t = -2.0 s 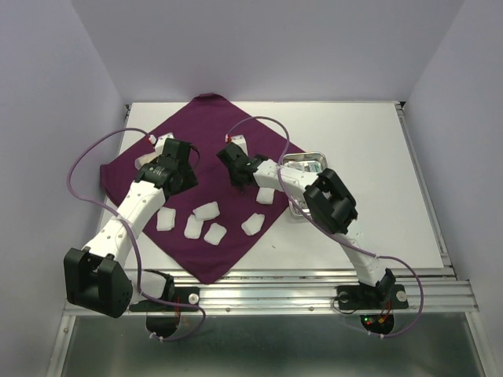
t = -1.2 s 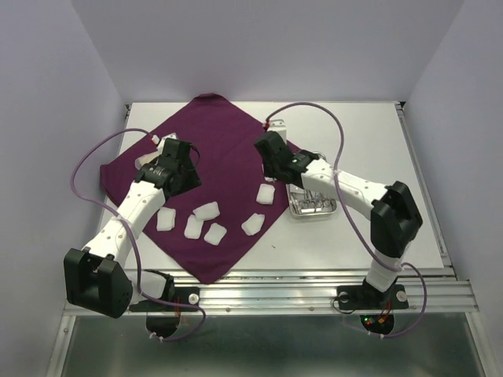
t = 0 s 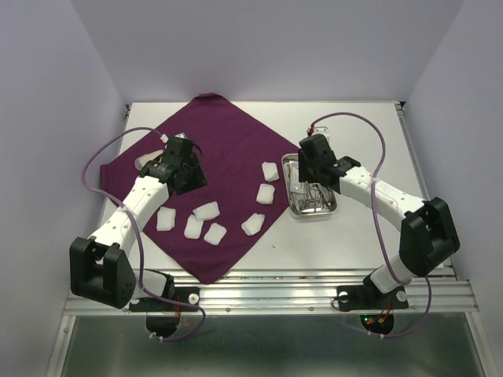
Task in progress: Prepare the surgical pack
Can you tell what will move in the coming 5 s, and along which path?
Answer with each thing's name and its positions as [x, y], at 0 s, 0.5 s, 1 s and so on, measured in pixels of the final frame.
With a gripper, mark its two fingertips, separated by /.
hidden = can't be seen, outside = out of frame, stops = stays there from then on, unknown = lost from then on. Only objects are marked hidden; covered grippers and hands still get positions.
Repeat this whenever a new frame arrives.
beige gauze packet: [150, 160] hidden hidden [156, 163] [165, 165] [178, 168] [184, 177] [187, 183] [187, 183] [196, 186] [228, 193]
left gripper: [207, 184]/[185, 193] [193, 174]/[171, 185] [177, 164]/[159, 175] [162, 154]/[147, 165] [166, 155]/[155, 163] [176, 159]/[167, 163] [201, 164]/[185, 173] [207, 170]/[186, 182] [182, 174]/[168, 185] [191, 179]/[185, 183] [216, 183]/[211, 188]
right gripper: [301, 181]/[314, 183] [291, 180]/[307, 182] [288, 181]/[304, 184] [284, 183]/[301, 185] [282, 182]/[299, 185] [279, 180]/[297, 185] [269, 189]/[286, 191] [261, 196]/[278, 196] [259, 195]/[275, 196] [254, 195]/[271, 196] [248, 197]/[264, 197]

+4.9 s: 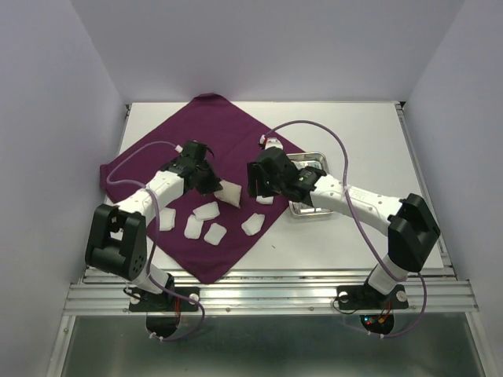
beige gauze packet: [228, 193] [229, 194] [238, 188] [256, 172] [275, 156] [296, 164] [304, 168] stops
left gripper: [222, 187]/[217, 191] [195, 168]/[185, 179] [179, 158]/[166, 171] [179, 161]/[170, 171] [180, 164]/[173, 170] [181, 165]/[175, 170] [181, 166]/[175, 171] [181, 167]/[175, 173] [181, 168]/[175, 174] [180, 169]/[173, 176] [176, 170]/[169, 178]
right gripper: [251, 197]/[267, 197] [238, 199]/[252, 197] [239, 193]/[249, 192] [260, 178]/[268, 179] [281, 163]/[286, 166] [300, 169]/[305, 170] [306, 170]/[314, 170] [305, 168]/[317, 168] [298, 168]/[312, 167] [285, 168]/[299, 169] [262, 178]/[276, 182]

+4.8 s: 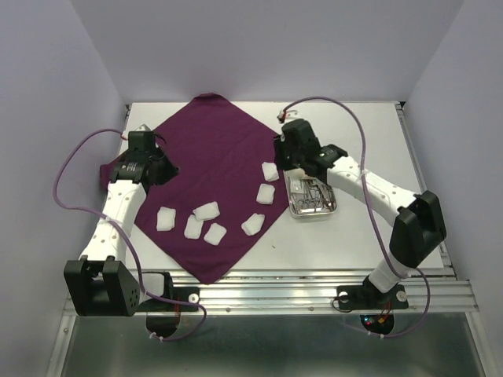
white gauze pad: [215, 233] [215, 233] [215, 233] [215, 233] [215, 233] [213, 233] [211, 233] [211, 233] [211, 233] [211, 232] [216, 215]
left gripper: [179, 170]/[172, 177] [172, 172]/[165, 179] [165, 174]/[157, 181] [166, 175]/[158, 183] [167, 177]/[160, 184] [167, 178]/[160, 185] stops
right gripper: [277, 169]/[292, 170] [239, 192]/[252, 200] [200, 215]/[212, 230] [208, 225]/[221, 234] [216, 235]/[230, 238] [211, 236]/[226, 240] [209, 236]/[223, 242] [211, 234]/[223, 243] [210, 235]/[220, 243] [209, 236]/[216, 243] [216, 220]/[219, 224]

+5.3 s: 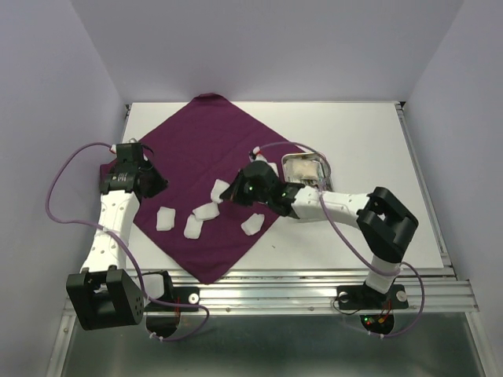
white gauze pad: [220, 191] [216, 179] [224, 185] [224, 185] [224, 185] hidden [224, 185] stops
white gauze pad: [193, 227] [193, 227] [193, 227] [193, 227] [193, 227] [193, 227] [193, 227] [193, 227] [194, 225] [203, 213] [211, 201]
left gripper: [168, 183]/[161, 190] [169, 184]/[161, 191] [169, 184]/[161, 192] [168, 186]/[151, 198] [164, 182]/[145, 197] [159, 167]/[138, 183] [160, 170]/[139, 185] [160, 172]/[139, 188] stops
right gripper: [221, 196]/[224, 199] [219, 183]/[222, 185] [227, 187]/[233, 188] [225, 181]/[240, 181] [206, 198]/[223, 198] [200, 222]/[216, 223] [193, 234]/[208, 237] [191, 232]/[204, 236] [198, 229]/[202, 232] [206, 218]/[210, 219] [215, 206]/[218, 207]

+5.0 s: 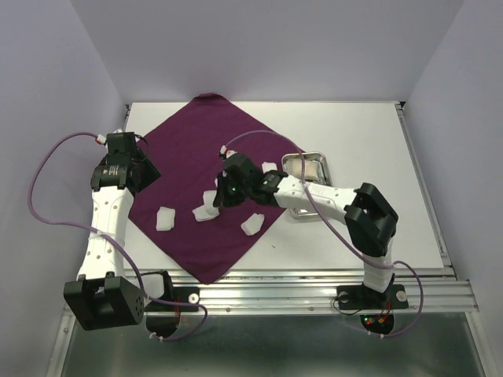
white gauze pad: [211, 201] [221, 180] [222, 179] [223, 181] [224, 183] [224, 183] [224, 183] hidden [224, 183] stops
left gripper: [161, 174]/[141, 190] [162, 174]/[141, 190] [162, 174]/[141, 190] [162, 175]/[141, 190] [162, 175]/[141, 190] [162, 175]/[142, 190] [160, 175]/[140, 190] [154, 173]/[134, 189] stops
right gripper: [215, 206]/[219, 207] [223, 182]/[226, 182] [223, 180]/[226, 181] [224, 182]/[228, 183] [227, 183]/[231, 184] [229, 186]/[238, 186] [218, 192]/[231, 199] [203, 197]/[214, 214] [204, 195]/[216, 213] [201, 203]/[211, 214] [201, 206]/[207, 211]

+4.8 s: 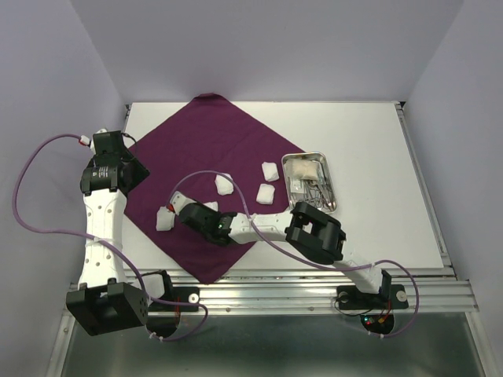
white gauze pad: [206, 211] [203, 202] [204, 201] [210, 213] [215, 225] [219, 227] [222, 224] [224, 214] [224, 194] [225, 183] [225, 184]
right gripper: [203, 210]/[208, 215] [199, 200]/[205, 206] [200, 199]/[206, 204] [208, 211]/[213, 214] [215, 224]/[220, 224] [220, 227]/[224, 227] [224, 223]/[227, 223] [225, 213]/[229, 214] [224, 193]/[228, 195] [225, 182]/[229, 184] [224, 176]/[236, 180]

